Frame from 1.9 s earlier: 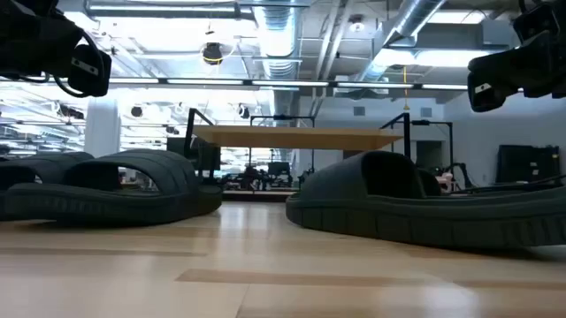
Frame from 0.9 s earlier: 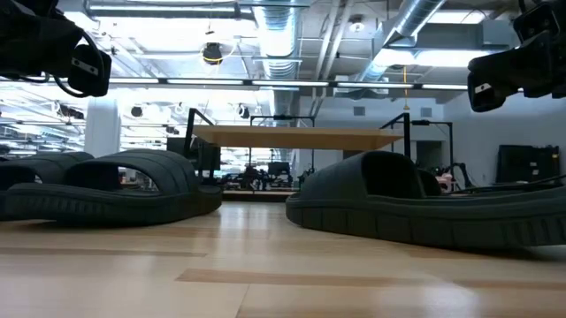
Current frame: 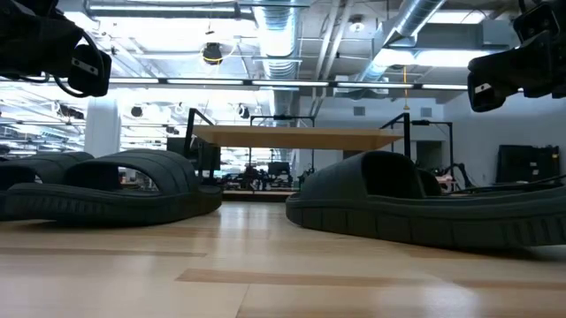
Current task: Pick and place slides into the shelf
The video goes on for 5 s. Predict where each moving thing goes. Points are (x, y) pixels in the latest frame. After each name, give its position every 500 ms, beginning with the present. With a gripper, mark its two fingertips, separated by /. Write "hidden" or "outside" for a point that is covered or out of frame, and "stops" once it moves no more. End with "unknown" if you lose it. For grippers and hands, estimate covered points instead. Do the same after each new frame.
robot's left gripper: (79, 33)/(79, 33) (79, 33)/(79, 33) (79, 33)/(79, 33) (79, 33)/(79, 33) (79, 33)/(79, 33) (80, 33)/(80, 33) (112, 28)/(112, 28) (113, 14)/(113, 14) (113, 14)/(113, 14) (113, 31)/(113, 31) (112, 49)/(112, 49)
robot's right gripper: (469, 68)/(469, 68) (469, 68)/(469, 68) (469, 68)/(469, 68) (469, 68)/(469, 68) (469, 68)/(469, 68) (469, 68)/(469, 68) (469, 68)/(469, 68) (469, 68)/(469, 68) (469, 68)/(469, 68) (469, 68)/(469, 68) (458, 74)/(458, 74)

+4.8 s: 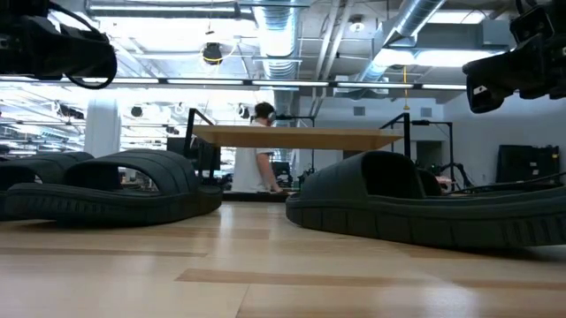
robot's right gripper: (464, 71)/(464, 71) (455, 62)/(455, 62) (450, 60)/(450, 60) (431, 125)/(431, 125) (437, 166)/(437, 166) (472, 152)/(472, 152) (528, 149)/(528, 149) (492, 143)/(492, 143) (505, 138)/(491, 141) (518, 172)/(492, 174) (524, 210)/(496, 206)

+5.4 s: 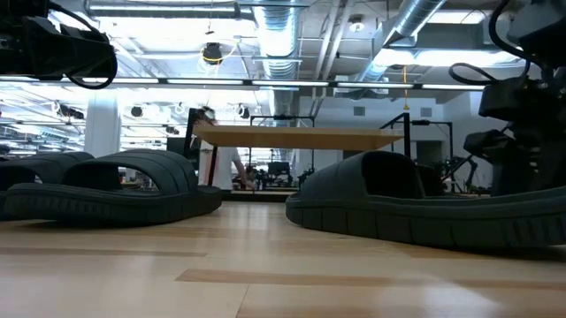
black slide sandal: (478, 196) (478, 196) (478, 196) (475, 195) (465, 189) (454, 176) (432, 151) (409, 127) (396, 85) (383, 61) (373, 68)
robot's right gripper: (521, 226)/(495, 219) (511, 224)/(508, 224) (513, 223)/(512, 223) (504, 213)/(504, 213) (486, 190)/(486, 190) (506, 174)/(506, 174) (503, 167)/(503, 167) (474, 121)/(474, 121) (470, 74)/(470, 74) (461, 55)/(461, 55) (432, 49)/(432, 49)

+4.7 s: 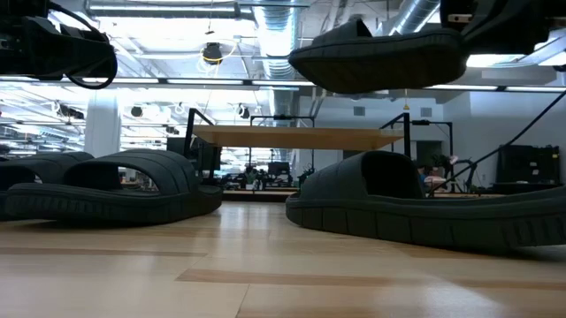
black slide sandal: (378, 59) (370, 74) (362, 88) (354, 102) (363, 105) (367, 110) (368, 112) (368, 117) stops
robot's right gripper: (451, 51)/(451, 51) (416, 48)/(416, 48) (373, 73)/(373, 73) (367, 104)/(367, 104) (375, 111)/(375, 111) (380, 118)/(380, 118) (380, 119)/(380, 118) (380, 119)/(380, 117) (380, 121)/(381, 115) (380, 122)/(382, 111) (376, 114)/(378, 104)

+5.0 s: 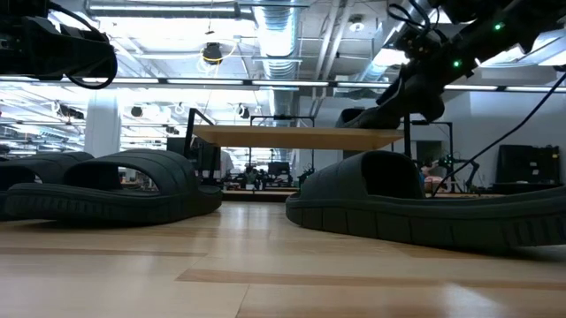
robot's right gripper: (376, 114)/(378, 104) (371, 101)/(372, 90) (371, 86)/(370, 76) (387, 82)/(378, 74) (417, 76)/(391, 79) (463, 93)/(437, 101) (458, 113)/(428, 123) (442, 155)/(412, 161) (425, 181)/(396, 186) (418, 165)/(390, 172) (411, 164)/(386, 172)

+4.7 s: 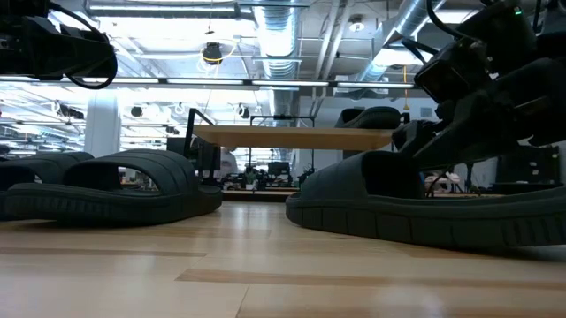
black slide sandal: (426, 205) (428, 200) (429, 195) (430, 192) (424, 201) (416, 163) (412, 118) (393, 67) (372, 39) (356, 26) (340, 12)
robot's right gripper: (412, 163)/(387, 170) (411, 168)/(386, 174) (391, 193)/(376, 196) (387, 196)/(387, 196) (381, 192)/(381, 192) (375, 147)/(375, 147) (381, 108)/(381, 108) (374, 57)/(374, 57) (360, 33)/(360, 33) outside outside

